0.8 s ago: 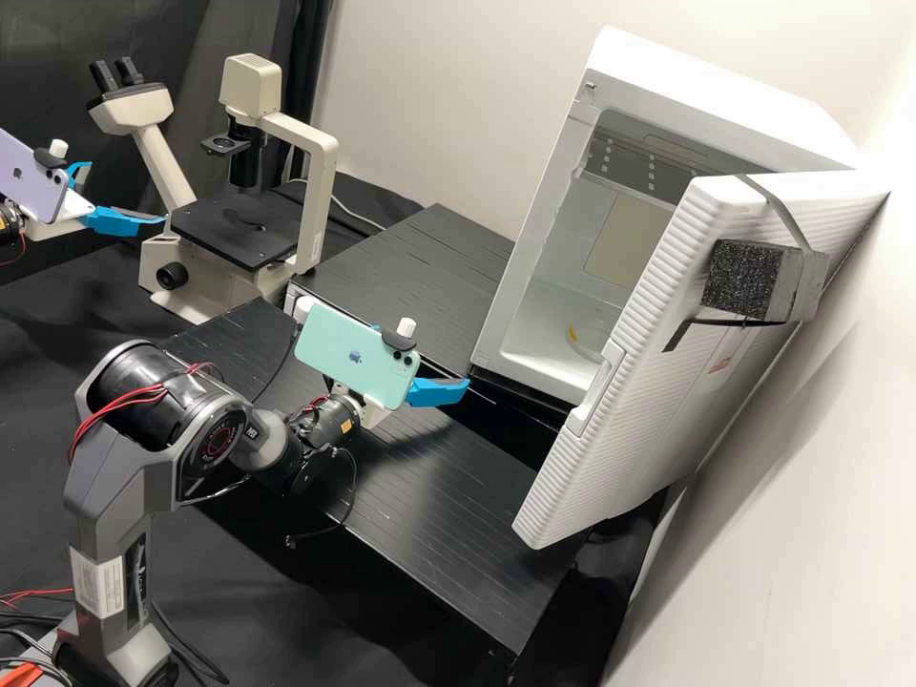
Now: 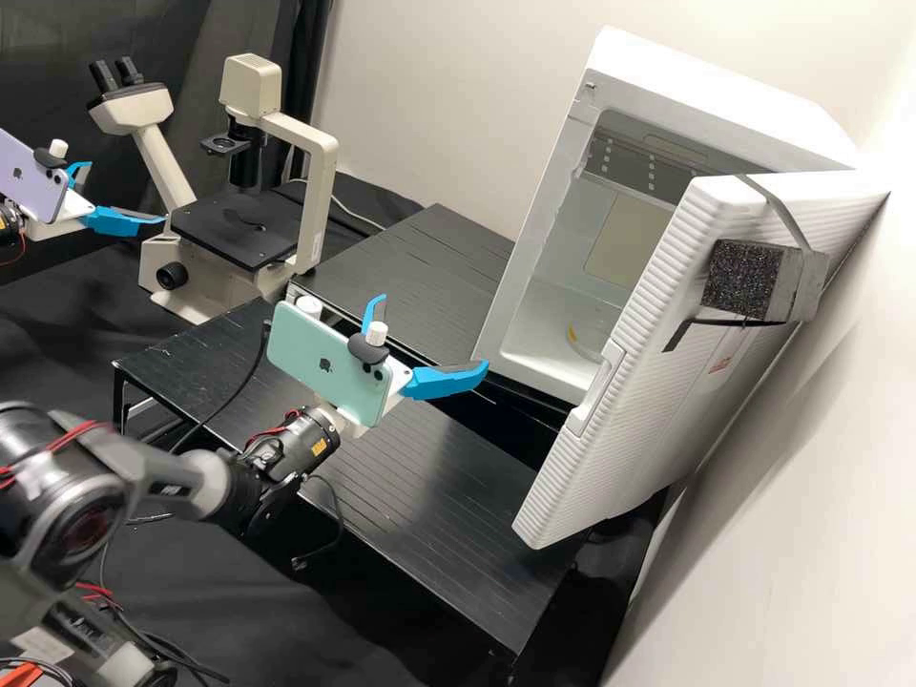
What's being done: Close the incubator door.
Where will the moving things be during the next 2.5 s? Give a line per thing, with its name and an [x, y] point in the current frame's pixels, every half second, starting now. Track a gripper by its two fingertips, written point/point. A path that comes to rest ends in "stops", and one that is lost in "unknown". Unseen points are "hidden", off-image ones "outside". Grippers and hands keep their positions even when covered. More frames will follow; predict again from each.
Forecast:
white incubator door: [693, 348] [693, 348] [693, 348] [690, 344] [673, 322] [655, 293]
right gripper: [488, 364]/[386, 296] [555, 408]/[447, 301] [599, 481]/[506, 362] [608, 491]/[523, 370] [566, 422]/[468, 319] [507, 332]/[391, 255]

